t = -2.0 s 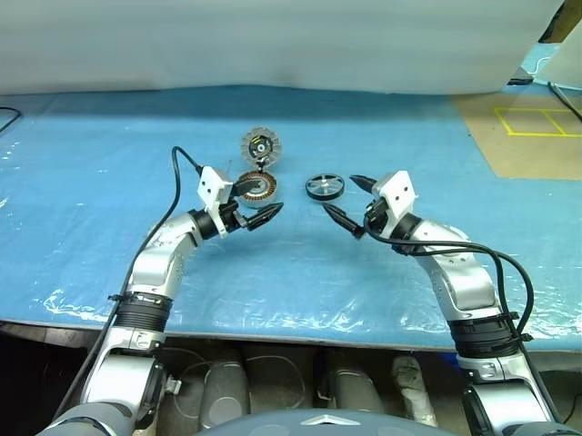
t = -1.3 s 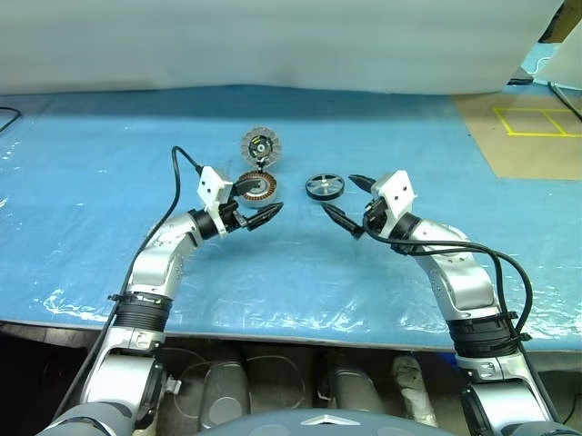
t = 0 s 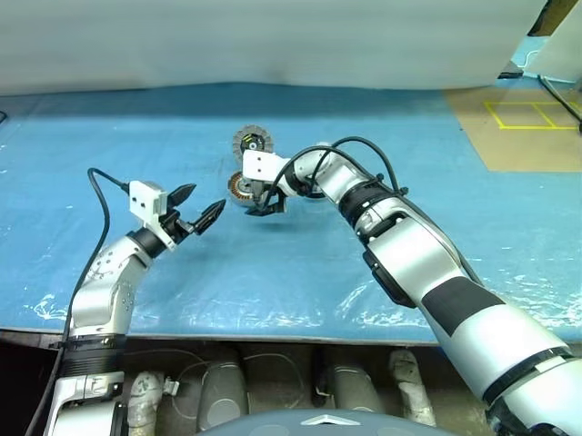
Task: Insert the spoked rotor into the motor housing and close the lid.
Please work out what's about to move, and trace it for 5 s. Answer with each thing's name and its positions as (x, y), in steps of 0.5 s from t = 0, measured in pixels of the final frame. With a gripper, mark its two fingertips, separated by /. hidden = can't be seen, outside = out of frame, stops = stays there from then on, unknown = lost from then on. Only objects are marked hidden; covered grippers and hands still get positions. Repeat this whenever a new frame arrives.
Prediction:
motor housing with copper coils: (247, 188) (246, 188) (246, 188) (257, 187) (265, 187) (268, 187) stops
round grey lid with circuit board: (253, 145) (251, 145) (251, 145) (262, 145) (270, 146) (274, 146) stops
spoked rotor: (315, 185) hidden hidden (326, 186) (333, 187) (336, 188) stops
left gripper: (196, 184)/(226, 200) (197, 190)/(228, 204) (208, 174)/(237, 190) (242, 162)/(256, 193) (250, 176)/(256, 211) (252, 181)/(254, 215) (252, 180)/(254, 214) (254, 178)/(257, 212) (257, 177)/(259, 212) (260, 178)/(263, 212) (266, 179)/(273, 211)
right gripper: (249, 181)/(245, 213) (244, 184)/(240, 210) (239, 177)/(233, 203) (316, 193)/(298, 217) (349, 196)/(321, 212) (356, 201)/(325, 218) (354, 206)/(323, 223) (355, 210)/(323, 227) (352, 212)/(320, 229) (350, 213)/(318, 231) (346, 214)/(316, 233)

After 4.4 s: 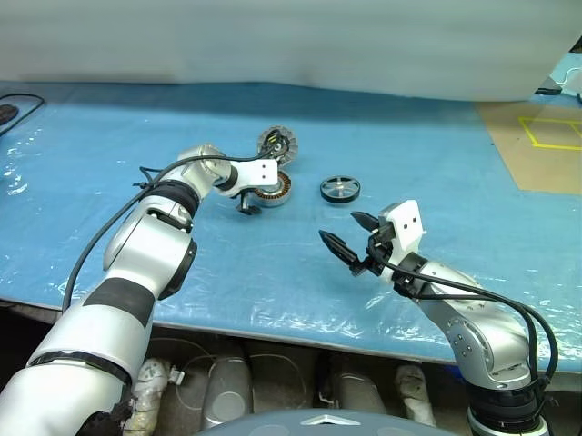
motor housing with copper coils: (272, 188) (273, 188) (269, 188) (271, 188) (271, 188) (271, 189) (271, 190) (274, 192) (279, 208) (292, 223) (288, 229)
round grey lid with circuit board: (277, 146) (279, 146) (275, 146) (278, 146) (278, 146) (278, 147) (277, 147) (279, 146) (287, 163) (306, 178) (298, 183)
left gripper: (258, 177)/(261, 212) (265, 181)/(271, 214) (270, 172)/(279, 197) (265, 176)/(267, 211) (259, 175)/(259, 207) (263, 181)/(262, 207) (267, 186)/(265, 207) (272, 193)/(268, 208) (277, 210)/(273, 224) (287, 222)/(279, 240) (286, 228)/(279, 246)
right gripper: (350, 213)/(318, 231) (347, 213)/(316, 233) (342, 216)/(312, 236) (336, 219)/(306, 238) (335, 229)/(304, 247) (336, 231)/(305, 250) (337, 234)/(306, 253) (338, 235)/(306, 254) (336, 229)/(305, 250) (336, 219)/(306, 240) (333, 220)/(304, 240)

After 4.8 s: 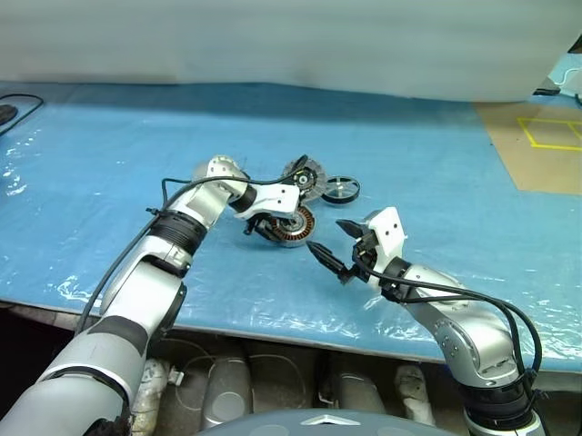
motor housing with copper coils: (292, 225) (281, 235) (282, 242) (281, 249) (280, 247) (276, 247) stops
round grey lid with circuit board: (304, 180) (289, 187) (289, 193) (286, 197) (286, 196) (280, 196) stops
small metal ring: hidden hidden hidden (391, 229) hidden (384, 225) (384, 225) (383, 225) (383, 225) (356, 224) (328, 223)
left gripper: (288, 224)/(281, 242) (282, 233)/(276, 253) (282, 239)/(279, 258) (284, 243)/(279, 275) (285, 214)/(283, 243) (276, 185)/(287, 204) (274, 199)/(286, 219) (276, 209)/(286, 232) (277, 214)/(287, 239) (272, 219)/(281, 247) (266, 223)/(274, 255)
right gripper: (336, 221)/(306, 241) (329, 218)/(301, 240) (324, 220)/(297, 243) (321, 221)/(296, 244) (332, 215)/(305, 238) (396, 189)/(360, 203) (418, 205)/(380, 213) (407, 215)/(376, 221) (391, 221)/(373, 225) (361, 219)/(348, 225) (330, 217)/(322, 225)

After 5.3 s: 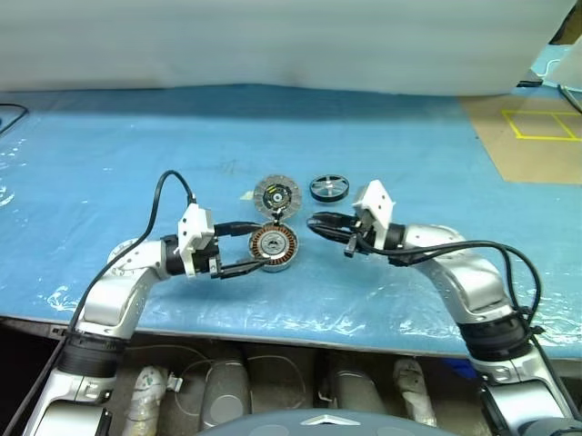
small metal ring: (312, 223) (282, 235) (266, 240) stops
left gripper: (263, 226)/(270, 260) (243, 237)/(255, 267) (236, 234)/(249, 264) (235, 235)/(247, 264) (240, 236)/(253, 266) (242, 233)/(254, 263) (242, 235)/(254, 265) (243, 239)/(254, 269) stops
right gripper: (312, 216)/(307, 224) (281, 230)/(278, 239) (265, 233)/(262, 242) (270, 236)/(266, 243) (269, 235)/(266, 243) (269, 227)/(263, 248) (271, 220)/(266, 237) (268, 235)/(266, 240) (273, 237)/(271, 241) (266, 229)/(264, 233) (264, 235)/(262, 240)

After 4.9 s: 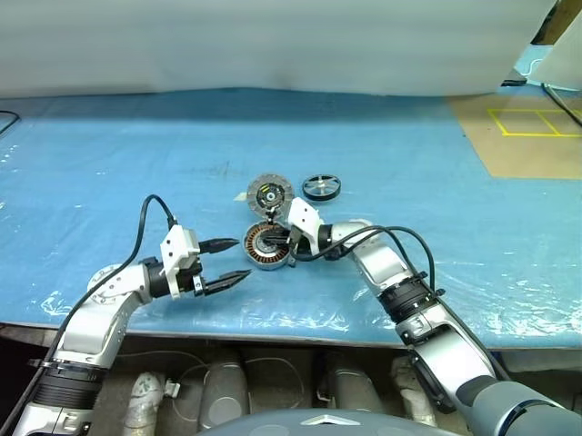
left gripper: (240, 242)/(252, 271) (240, 240)/(252, 269) (239, 243)/(250, 271) (240, 241)/(251, 270) (241, 238)/(252, 267) (244, 227)/(256, 255) (244, 224)/(258, 249) (243, 230)/(257, 256) stops
right gripper: (263, 235)/(261, 240) (266, 234)/(265, 239) (262, 237)/(260, 242) (261, 233)/(259, 237) (266, 231)/(264, 235) (297, 200)/(295, 207) (325, 167)/(319, 183) (319, 173)/(313, 186) (321, 180)/(316, 200) (323, 183)/(320, 202) (323, 183)/(321, 198)

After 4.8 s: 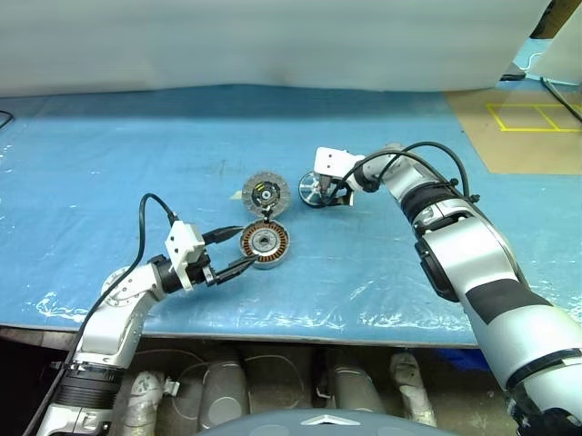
spoked rotor: (317, 189) (318, 186) (322, 186) (329, 195) (315, 211) (287, 227) (272, 233) (272, 228) (267, 235) (264, 241) (264, 242)
left gripper: (245, 228)/(259, 256) (247, 229)/(261, 257) (247, 228)/(262, 256) (249, 224)/(262, 254) (244, 226)/(255, 257) (239, 231)/(248, 263) (240, 232)/(250, 264) (244, 228)/(255, 260) stops
right gripper: (324, 183)/(321, 202) (322, 184)/(320, 193) (325, 184)/(323, 192) (332, 189)/(330, 198) (320, 201)/(317, 214) (292, 218)/(291, 232) (277, 224)/(276, 237) (277, 219)/(276, 233) (276, 221)/(273, 239) (271, 210)/(269, 233) (257, 220)/(256, 232)

